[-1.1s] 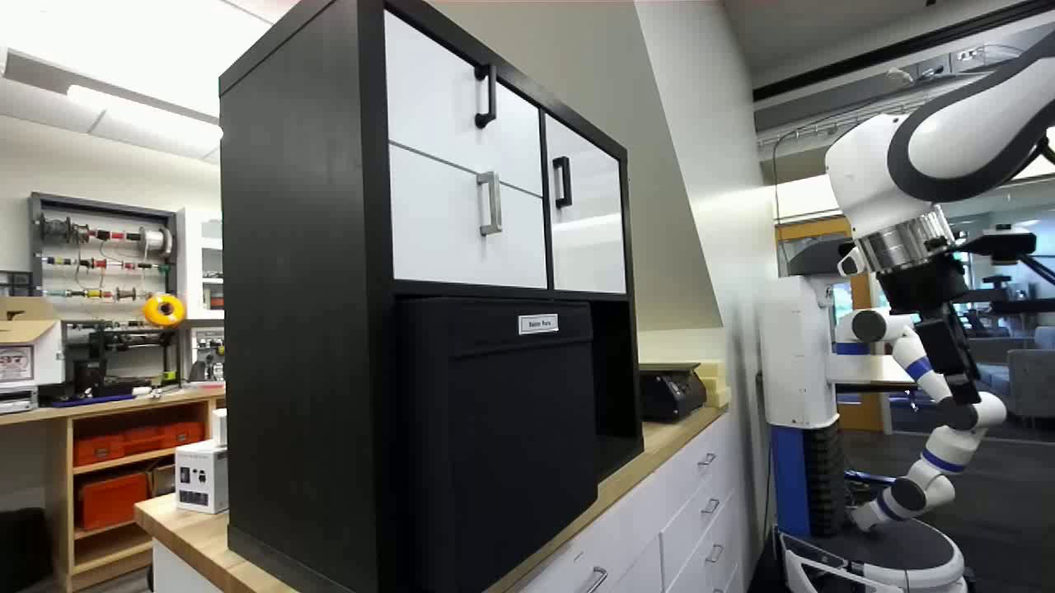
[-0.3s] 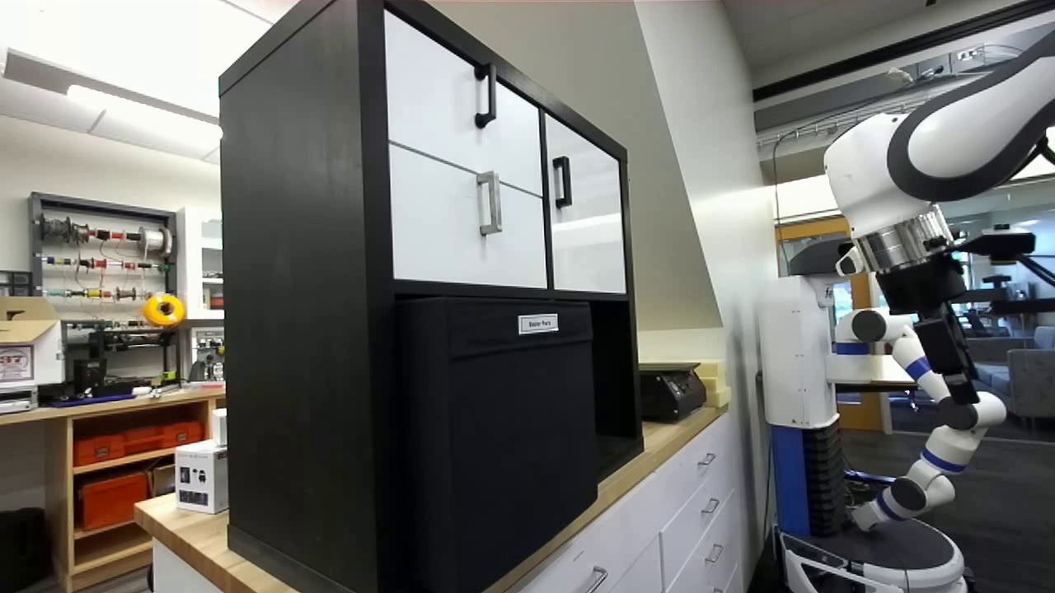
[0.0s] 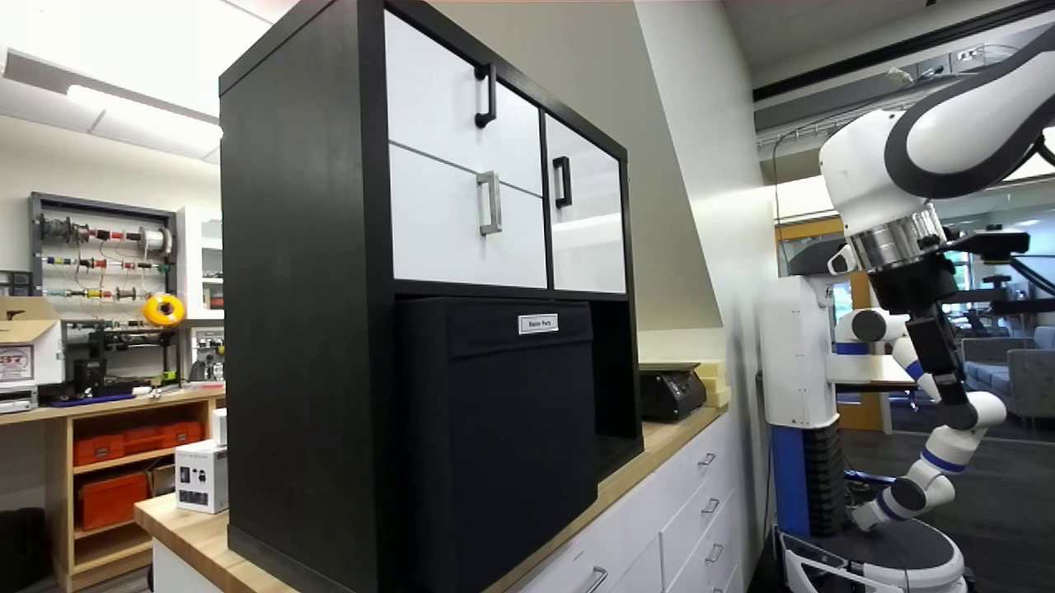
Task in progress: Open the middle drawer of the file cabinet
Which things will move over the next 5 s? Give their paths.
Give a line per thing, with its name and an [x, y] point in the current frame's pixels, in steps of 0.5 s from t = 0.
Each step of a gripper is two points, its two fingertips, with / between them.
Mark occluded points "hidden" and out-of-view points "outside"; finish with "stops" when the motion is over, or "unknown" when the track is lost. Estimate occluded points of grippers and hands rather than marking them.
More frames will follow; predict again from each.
gripper: [953, 380]/[955, 401] [900, 374]/[901, 390] [837, 343]/[836, 353] [765, 301]/[757, 305] [714, 268]/[696, 264] [700, 261]/[677, 254] [698, 263]/[675, 256] [663, 242]/[638, 233] [611, 228]/[582, 217] [566, 226]/[533, 215] [528, 221]/[494, 211]

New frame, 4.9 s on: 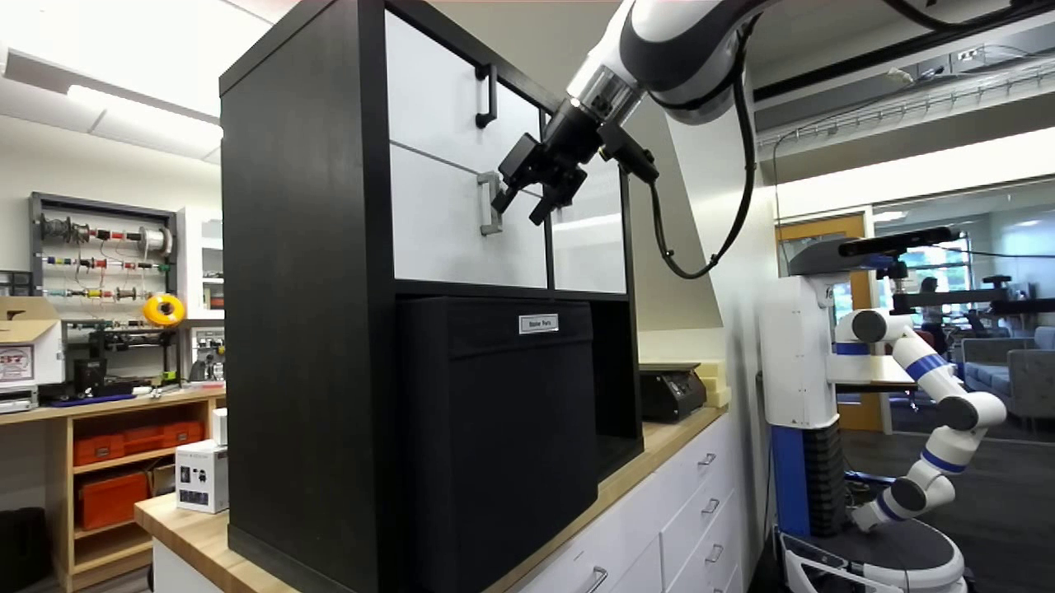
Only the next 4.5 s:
white drawer with silver handle: [468, 222] [468, 222] [468, 222] [470, 222] [482, 217] [502, 209] [526, 200] [534, 197] stops
gripper: [533, 221]/[498, 211] [501, 224]/[477, 217] [498, 224]/[492, 222] [499, 223]/[494, 222] [517, 219]/[512, 217] [558, 210]/[553, 208] [597, 207]/[592, 204] [674, 308]/[669, 308] [735, 362]/[732, 362] [779, 356]/[772, 357]

